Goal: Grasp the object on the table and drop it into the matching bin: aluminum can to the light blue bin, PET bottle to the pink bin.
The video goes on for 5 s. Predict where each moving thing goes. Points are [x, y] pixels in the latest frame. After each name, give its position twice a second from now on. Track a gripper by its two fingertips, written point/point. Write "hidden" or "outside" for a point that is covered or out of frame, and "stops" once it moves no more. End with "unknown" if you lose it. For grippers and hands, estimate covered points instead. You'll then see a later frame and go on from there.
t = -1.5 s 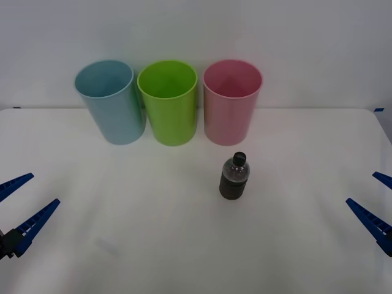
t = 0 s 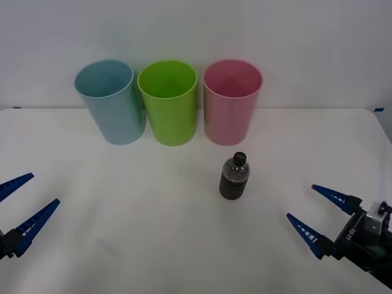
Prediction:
PET bottle with black cap: [235, 176] [235, 176] [235, 176] [235, 176] [235, 176] [235, 176] [241, 176] [248, 176] [254, 170] [260, 130] [265, 90]
right gripper: [287, 214]/[312, 186] [259, 206]/[285, 179] [236, 198]/[263, 173] [225, 193]/[252, 167] [213, 185]/[240, 161] [211, 183]/[239, 161] [220, 180]/[245, 162] [228, 178]/[250, 163] [236, 170]/[255, 159] [240, 131]/[260, 121] [245, 91]/[265, 82]

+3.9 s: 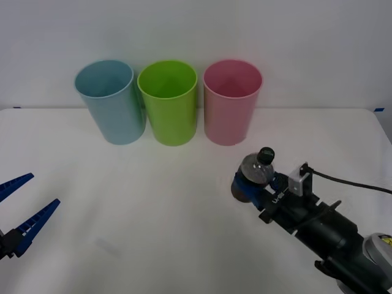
PET bottle with black cap: [253, 176] [259, 135] [265, 95] [269, 57] [258, 50] [246, 44] [236, 41] [231, 68] [227, 94] [224, 108] [224, 108]
right gripper: [235, 176]/[255, 164] [240, 136]/[260, 126] [244, 96]/[265, 87] [248, 58]/[269, 51] [237, 50]/[259, 44] [226, 42]/[249, 37] [218, 37]/[242, 33] [230, 57]/[256, 47] [241, 76]/[271, 61] [257, 107]/[288, 87] [279, 152]/[308, 127]

